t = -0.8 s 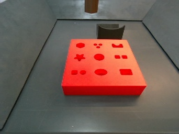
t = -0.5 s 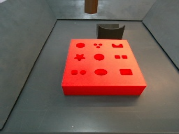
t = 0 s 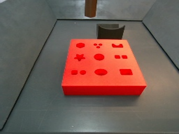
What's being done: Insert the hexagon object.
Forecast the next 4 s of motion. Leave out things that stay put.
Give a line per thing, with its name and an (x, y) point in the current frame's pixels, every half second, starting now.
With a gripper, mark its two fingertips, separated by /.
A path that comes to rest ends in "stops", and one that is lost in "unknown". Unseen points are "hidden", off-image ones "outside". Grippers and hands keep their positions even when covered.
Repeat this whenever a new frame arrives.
brown hexagonal peg: (91, 3) (84, 9) (81, 16) (81, 24) (81, 27) (80, 30) (79, 32) (78, 36) (77, 38)
robot gripper: outside (76, 4)/(90, 5) (75, 12)/(89, 13) (76, 21)/(88, 22) (75, 25)/(87, 25) (74, 27)/(85, 27) (73, 30)/(84, 30) (72, 34)/(83, 34) (71, 37)/(82, 37)

